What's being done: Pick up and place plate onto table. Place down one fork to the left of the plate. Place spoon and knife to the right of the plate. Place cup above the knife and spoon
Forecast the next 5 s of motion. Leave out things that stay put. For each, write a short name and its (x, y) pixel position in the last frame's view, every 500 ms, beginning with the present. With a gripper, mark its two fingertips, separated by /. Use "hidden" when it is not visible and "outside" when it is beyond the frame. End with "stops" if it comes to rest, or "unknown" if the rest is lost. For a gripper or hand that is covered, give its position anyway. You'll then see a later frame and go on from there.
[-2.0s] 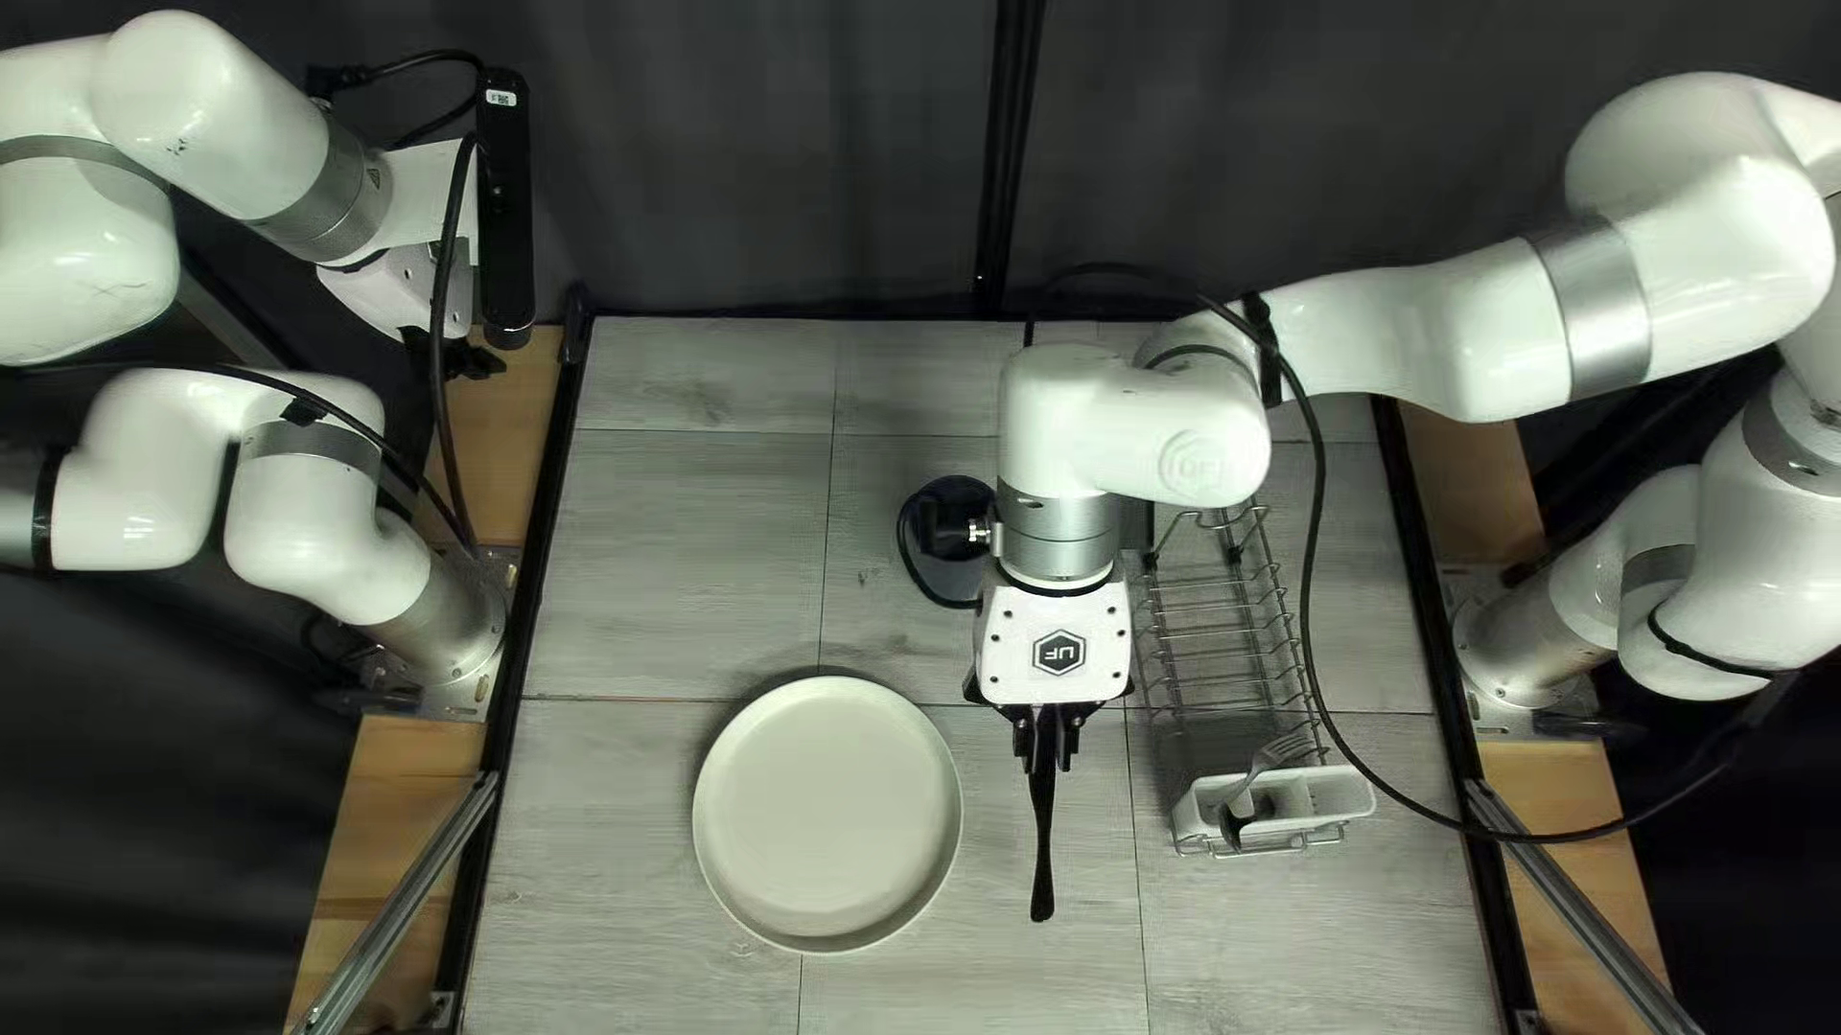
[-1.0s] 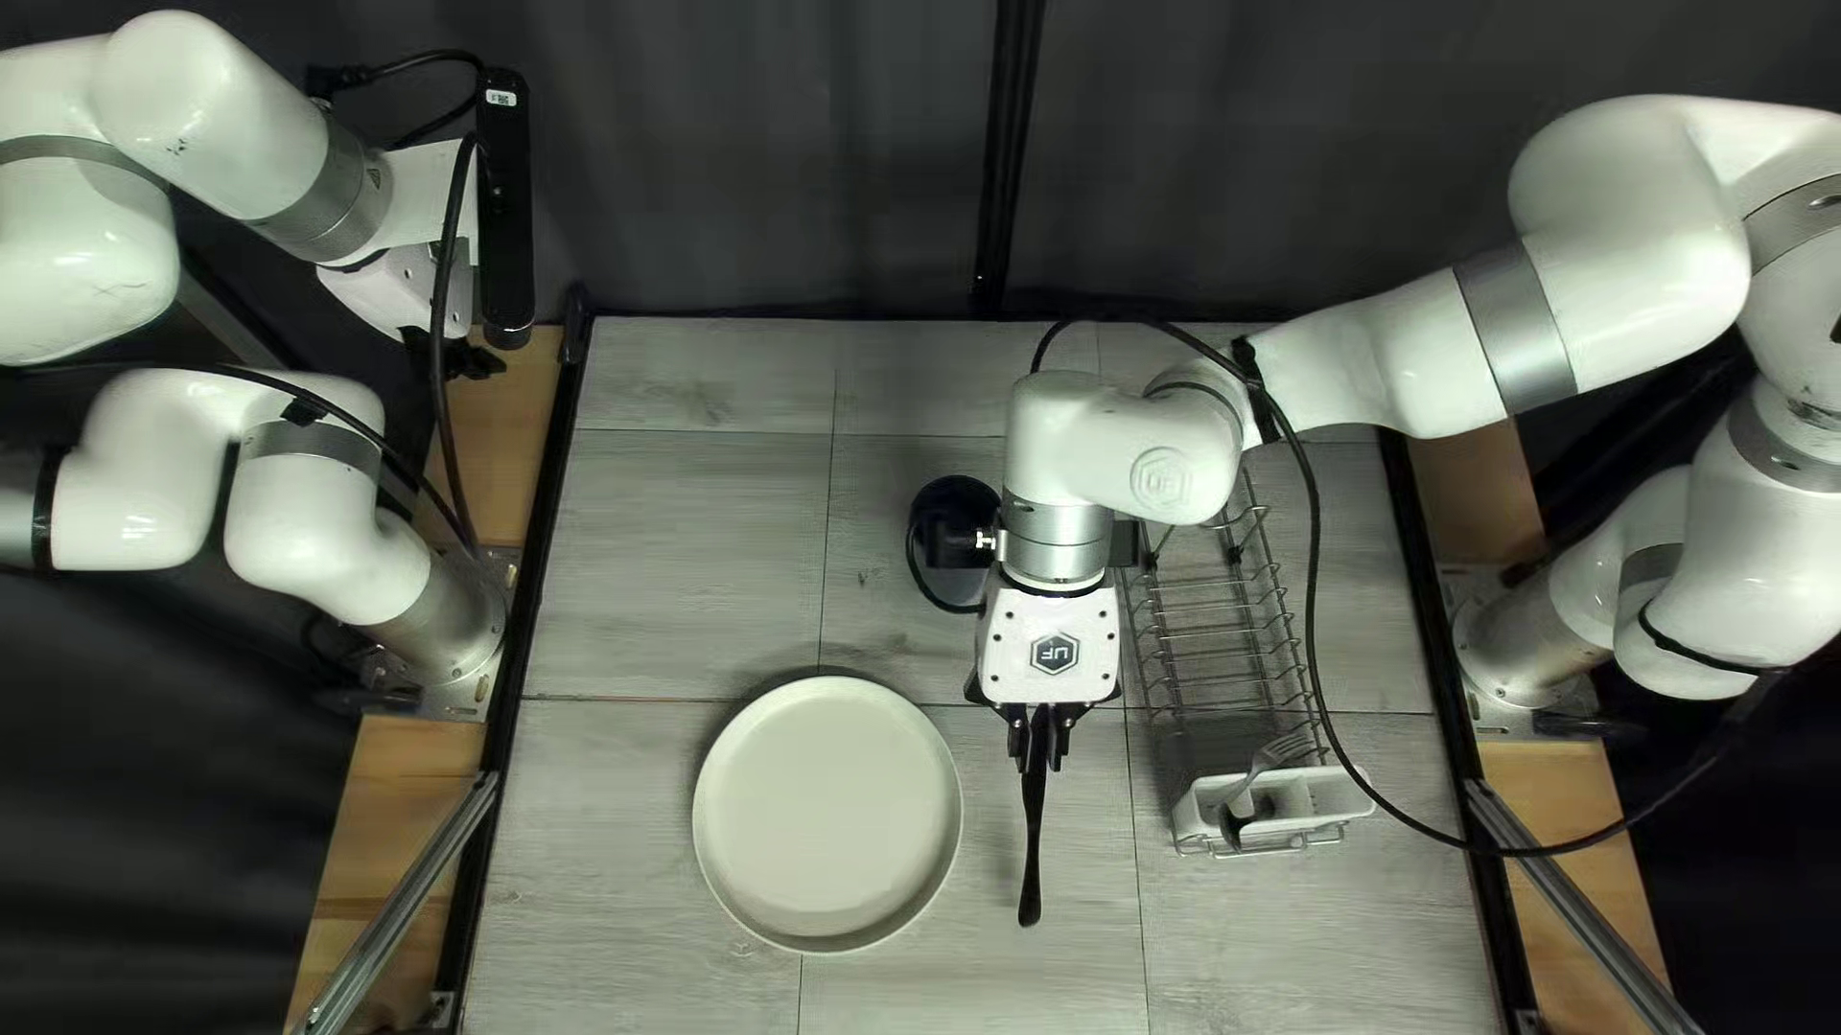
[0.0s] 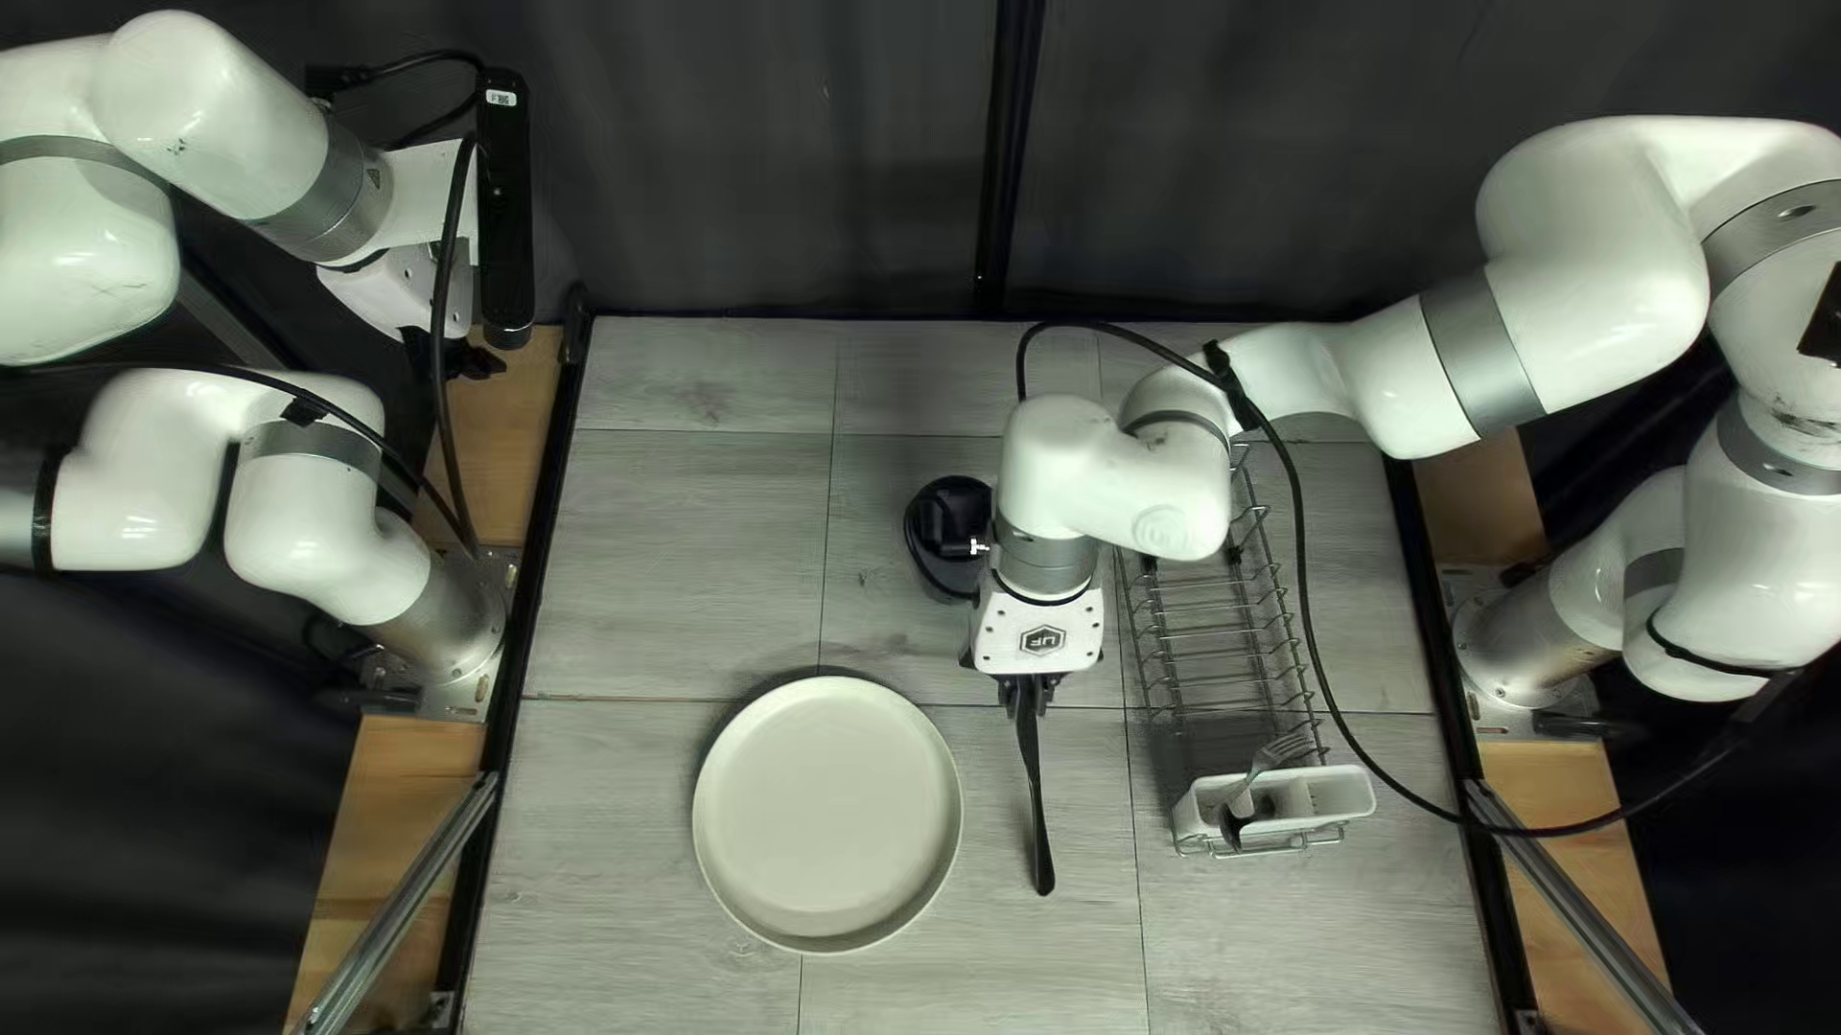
robot's right gripper: (1022, 699)/(1031, 698) (981, 685)/(1079, 687) (1006, 667)/(1115, 664) (1023, 667)/(1128, 642) (1168, 726)/(1245, 641) (1225, 812)/(1267, 700) (1254, 889)/(1259, 760) (1251, 917)/(1221, 792) (1250, 900)/(1223, 795) (1248, 894)/(1217, 785) (1249, 894)/(1215, 774)

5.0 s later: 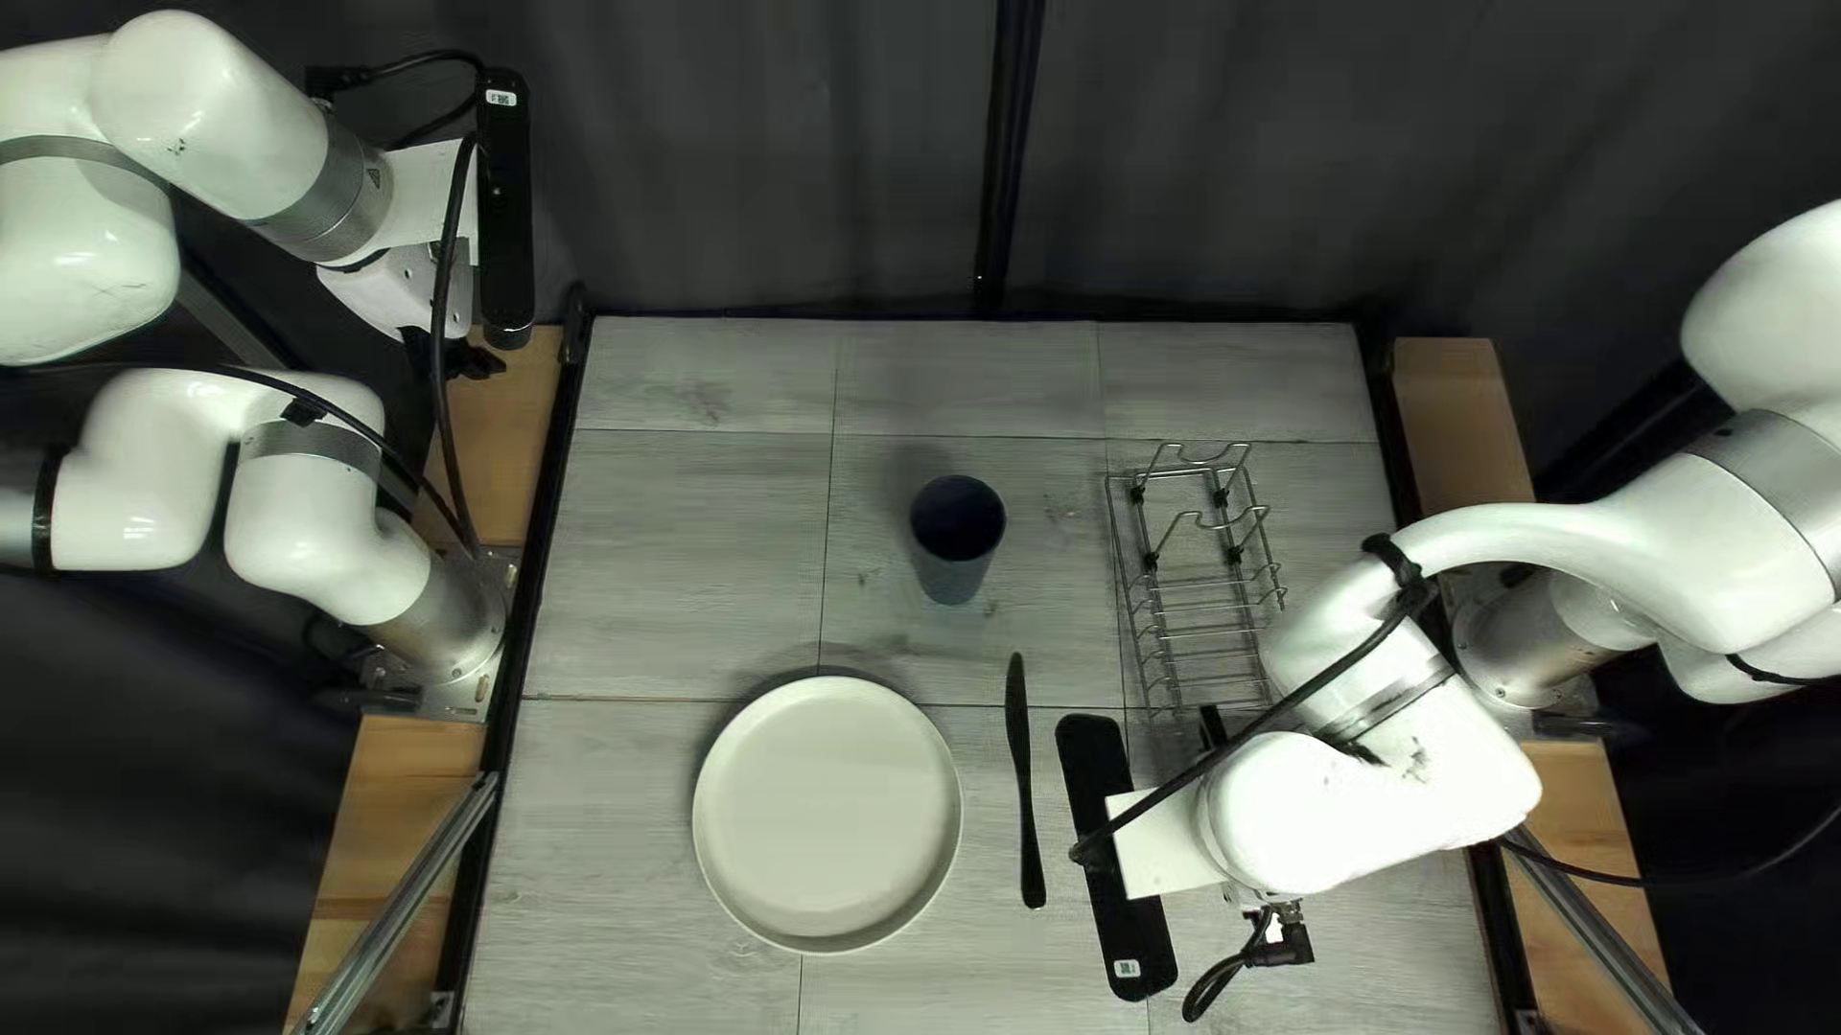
black spoon: hidden hidden hidden hidden (1255, 748) (1260, 796) (1190, 823) (1102, 848) (1035, 848) stops
wire dish rack with white caddy: (1223, 658) (1223, 658) (1223, 658) (1215, 625) (1205, 578) stops
robot's left gripper: (480, 258)/(481, 367) (480, 258)/(481, 367) (480, 258)/(481, 367) (480, 258)/(481, 367) (480, 258)/(481, 367) (480, 258)/(481, 367) (480, 258)/(481, 367) (480, 258)/(481, 367) (480, 259)/(481, 367) (634, 371)/(625, 485) (732, 469)/(706, 586)
robot's right gripper: (1249, 894)/(1215, 774) (1264, 911)/(1218, 792) (1233, 849)/(1230, 838) (1249, 838)/(1249, 838) (1258, 815)/(1258, 815) (1282, 877)/(1282, 877) (1246, 937)/(1246, 937) (1169, 944)/(1169, 944) (1113, 938)/(1113, 938) stops

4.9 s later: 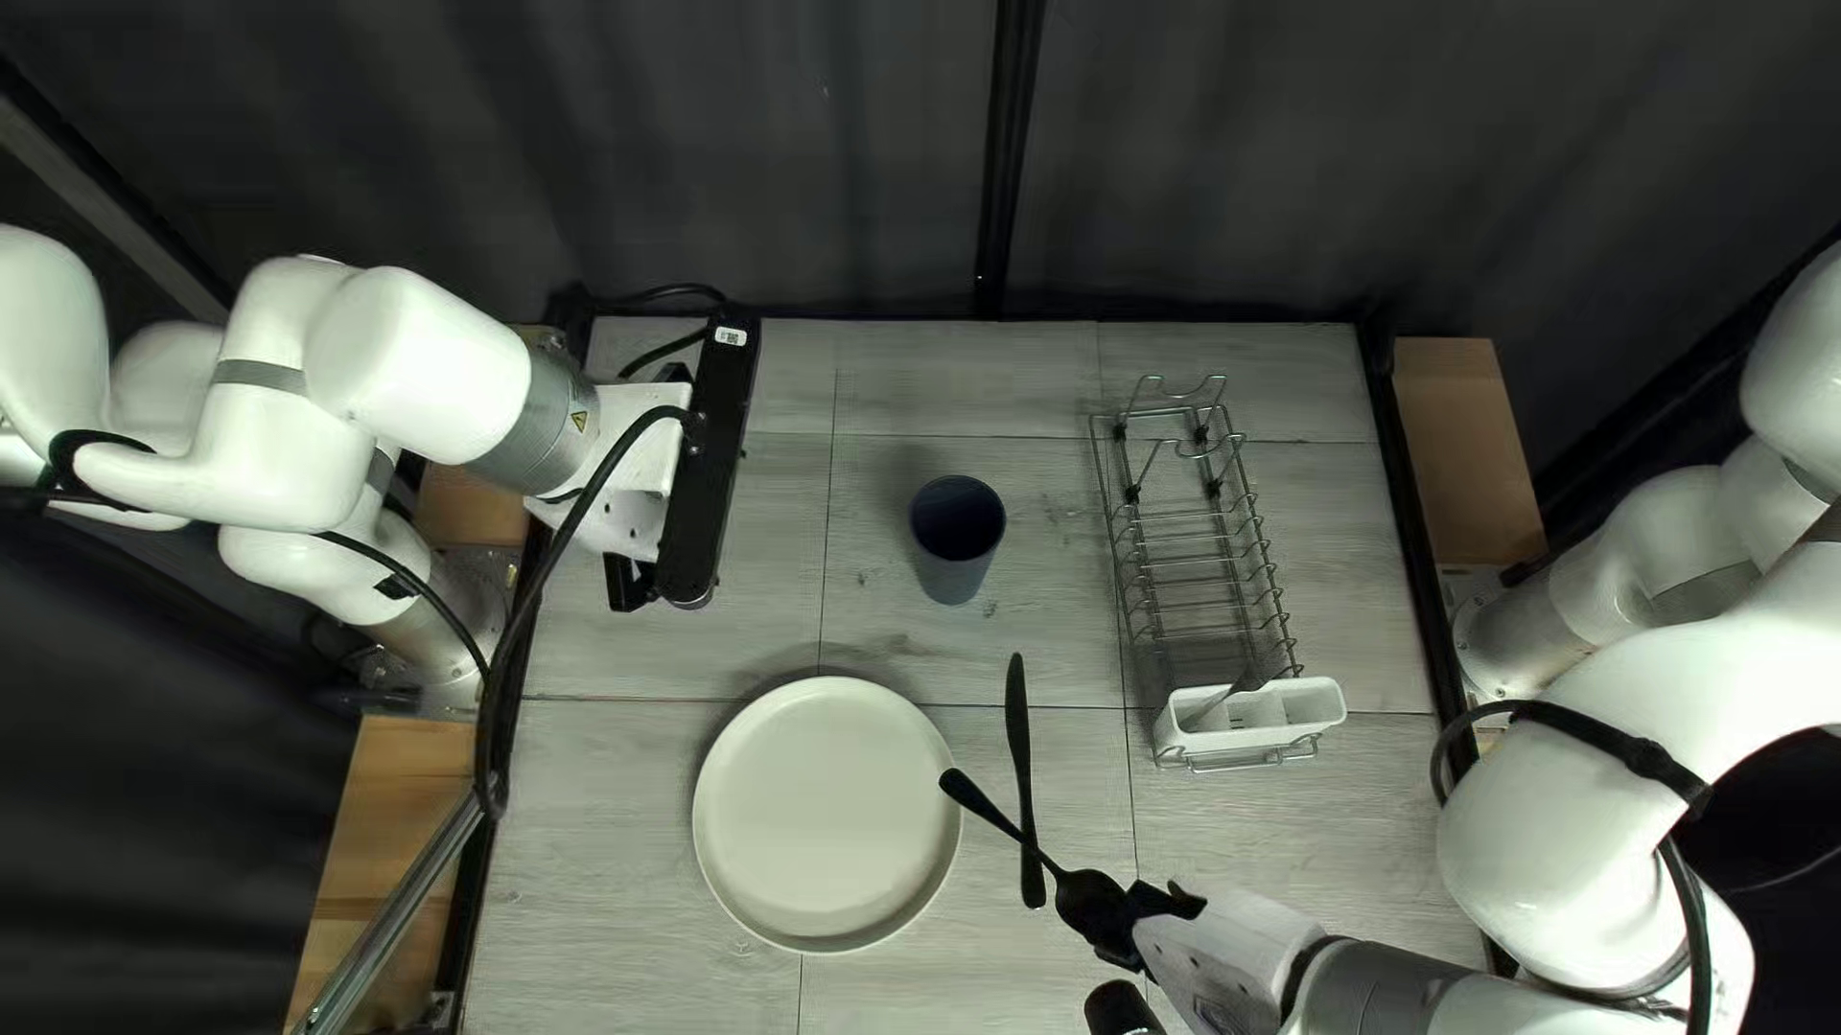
black spoon: (1030, 848) (1030, 848) (1030, 848) (1030, 848) (1030, 848) (1030, 848) (1030, 849) (1030, 850) (1014, 839) (921, 801) (915, 791)
robot's left gripper: (720, 462)/(695, 578) (839, 569)/(804, 685) (914, 656)/(874, 769) (947, 683)/(908, 798) (991, 736)/(943, 849) (1011, 763)/(955, 870) (990, 823)/(990, 823) (990, 823)/(990, 823) (967, 807)/(967, 807) (874, 790)/(874, 790) (867, 782)/(867, 782)
robot's right gripper: (1113, 938)/(1113, 938) (1113, 938)/(1113, 938) (1113, 938)/(1113, 938) (1113, 938)/(1113, 938) (1113, 938)/(1113, 938) (1113, 938)/(1113, 938) (1113, 938)/(1113, 938) (1113, 938)/(1113, 938) (1160, 995)/(1091, 889) stops

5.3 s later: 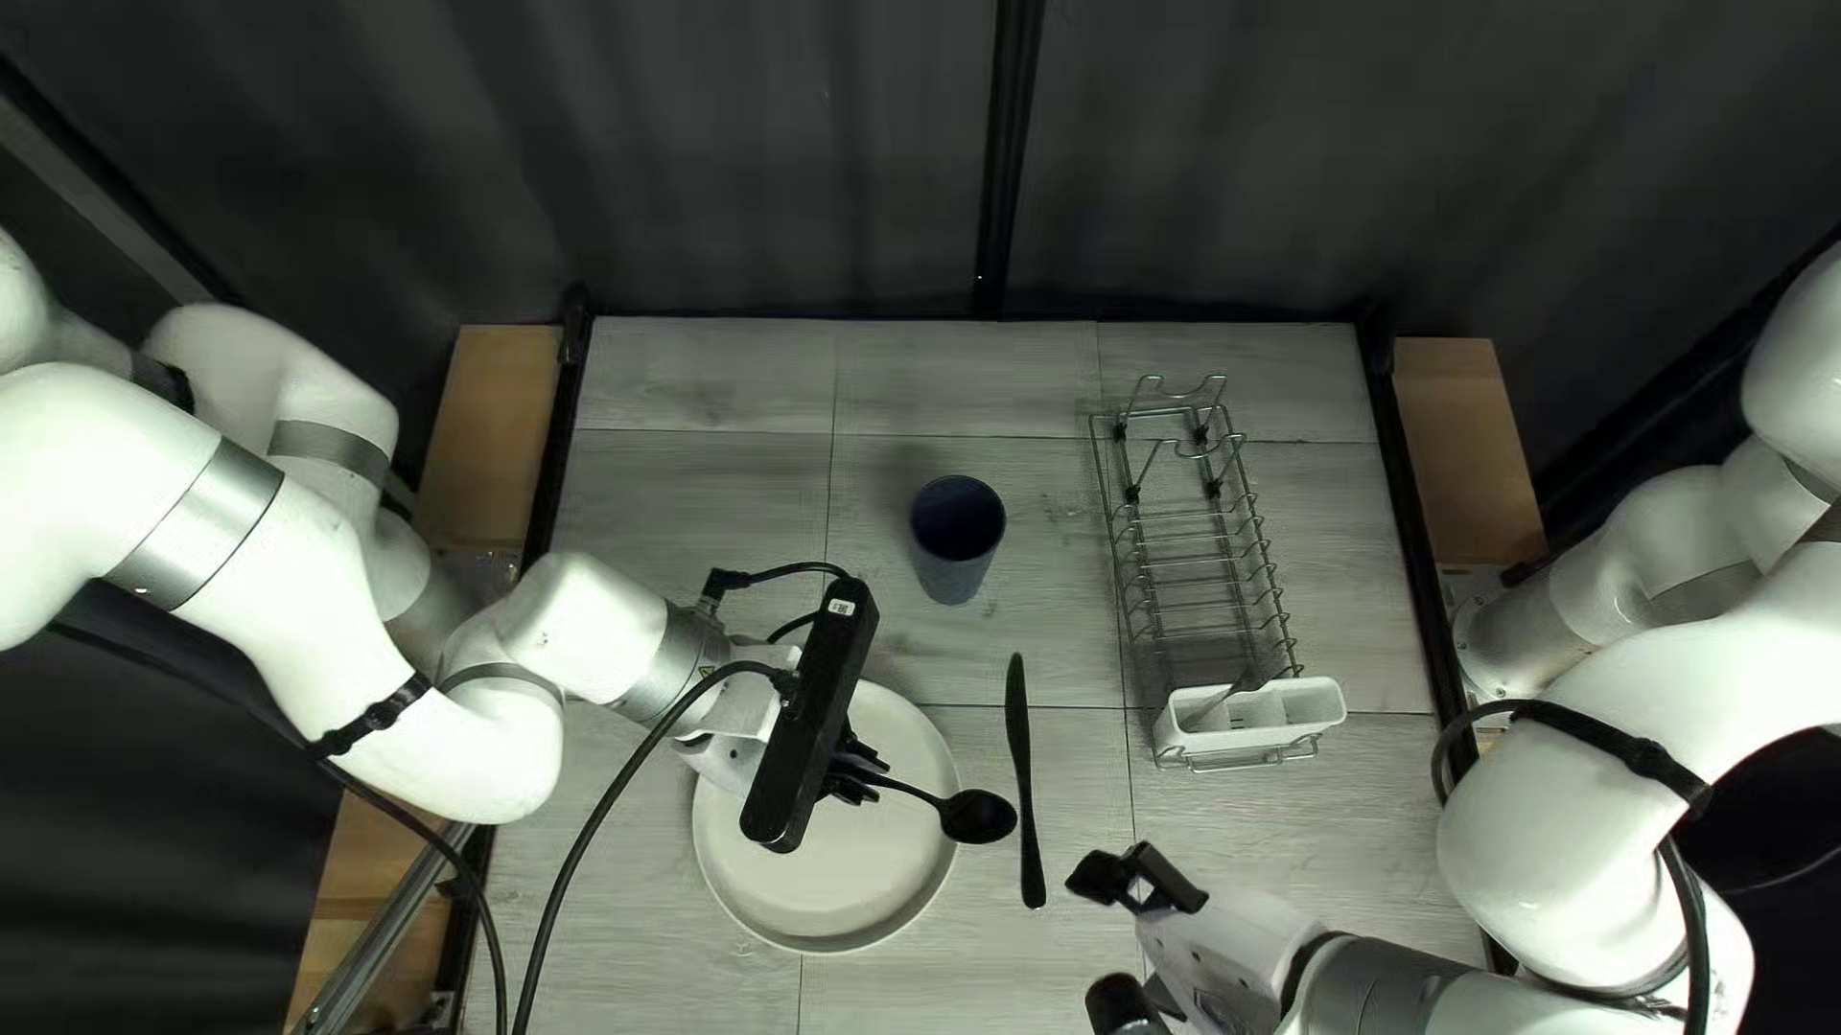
black spoon: (915, 791) (915, 791) (915, 791) (924, 796) (972, 797) (998, 804) (1006, 810) (1017, 813) (1030, 813) (1045, 811) (1051, 809)
robot's left gripper: (867, 782)/(867, 782) (867, 782)/(867, 782) (867, 782)/(867, 782) (874, 787)/(874, 787) (911, 791)/(911, 791) (920, 805)/(920, 805) (921, 833)/(921, 833) (939, 843)/(939, 843) (949, 851)/(949, 851) (978, 867)/(978, 867) (999, 880)/(999, 880)
robot's right gripper: (1161, 990)/(1093, 884) (1210, 958)/(1157, 830) (1372, 843)/(1339, 703) stops

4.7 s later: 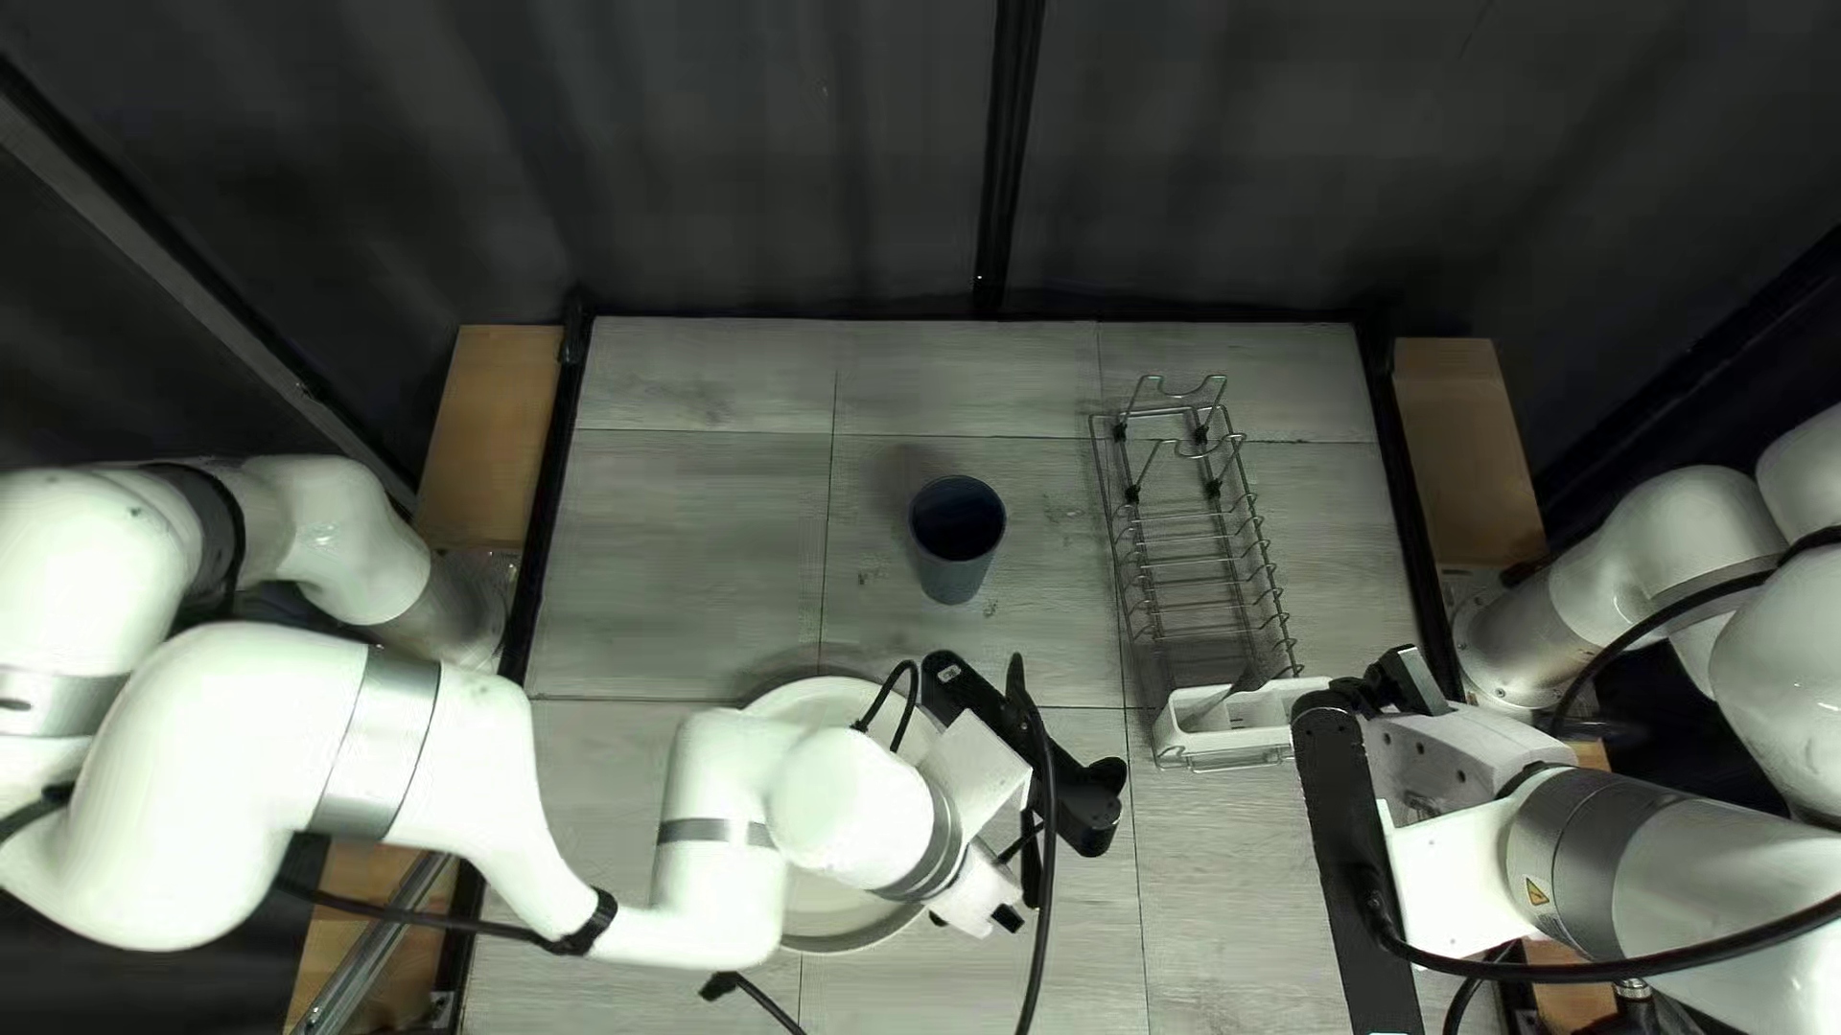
robot's left gripper: (988, 880)/(988, 880) (999, 880)/(999, 880) (1010, 887)/(1010, 887) (1018, 883)/(1018, 883) (1029, 862)/(1029, 862) (1049, 856)/(1049, 856) (1070, 870)/(1070, 870) (1067, 873)/(1067, 873) (1069, 866)/(1069, 866) stops

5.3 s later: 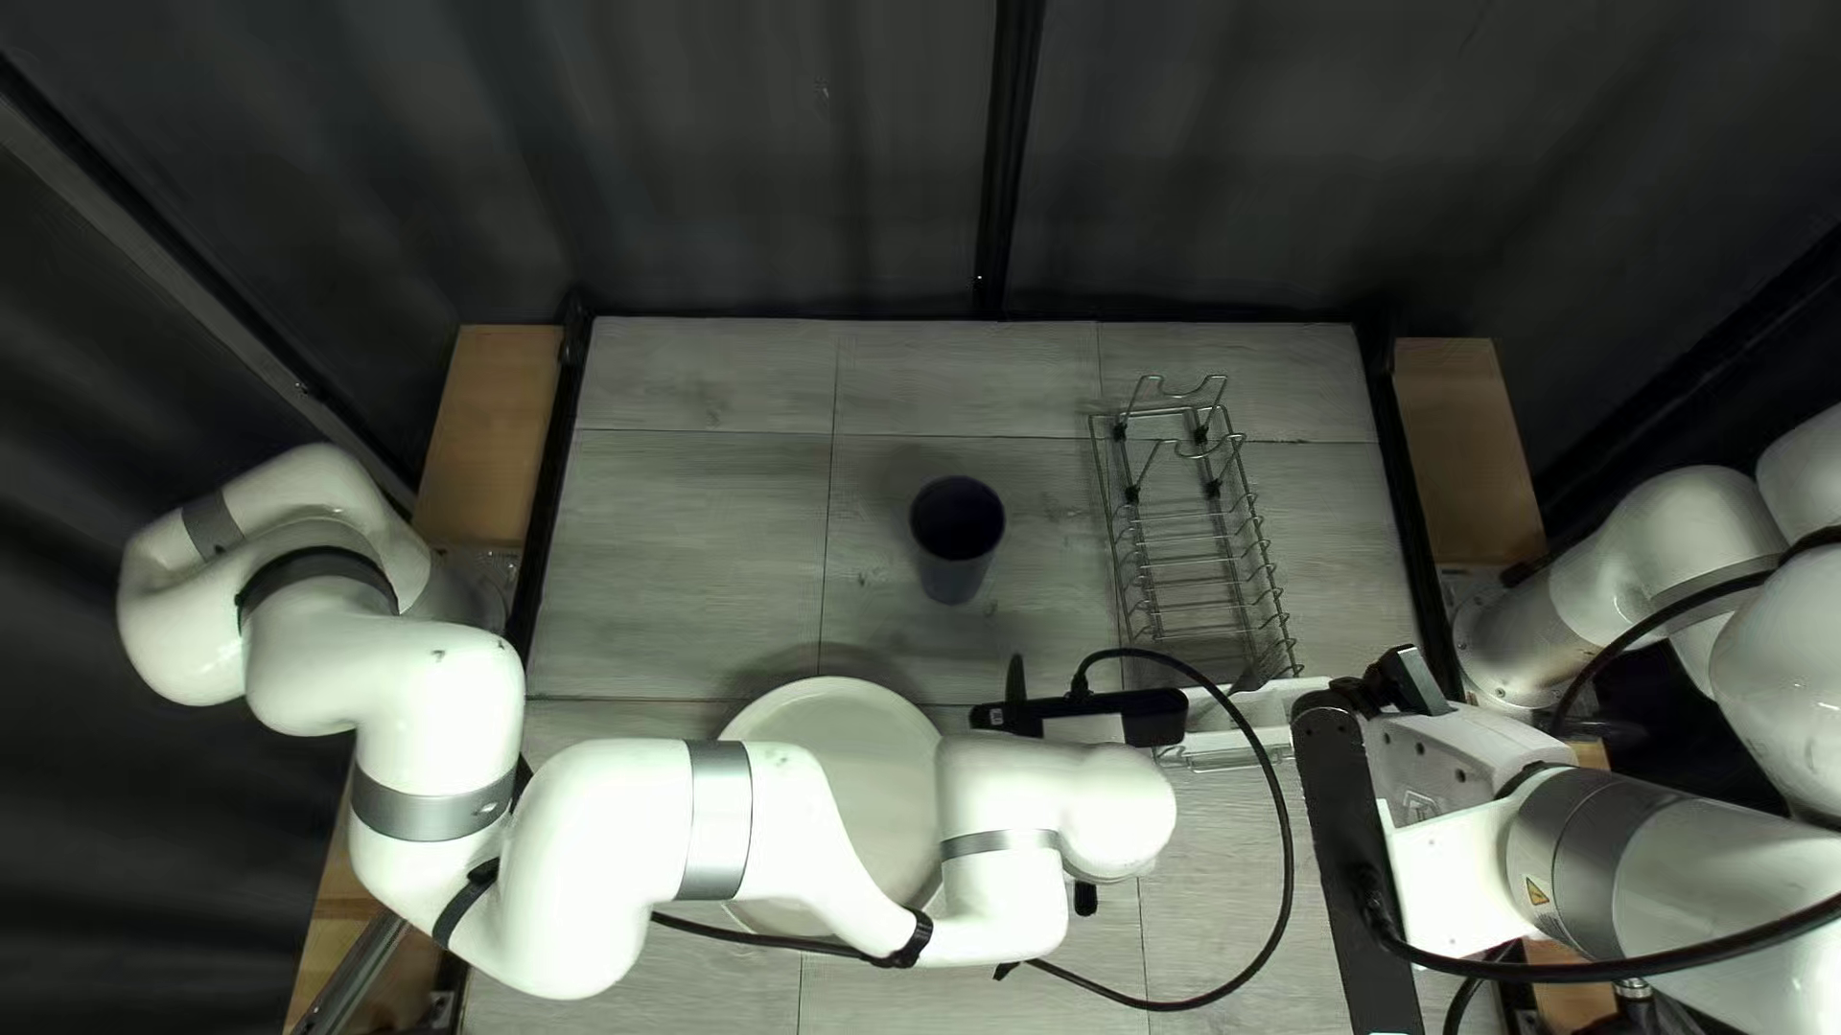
robot's left gripper: (1034, 857)/(1133, 850) (1020, 849)/(1122, 842) (922, 821)/(1028, 822) (895, 809)/(1002, 811) (770, 685)/(870, 717) (728, 598)/(808, 647) (727, 575)/(800, 627) (650, 479)/(683, 561) (617, 410)/(617, 499) stops

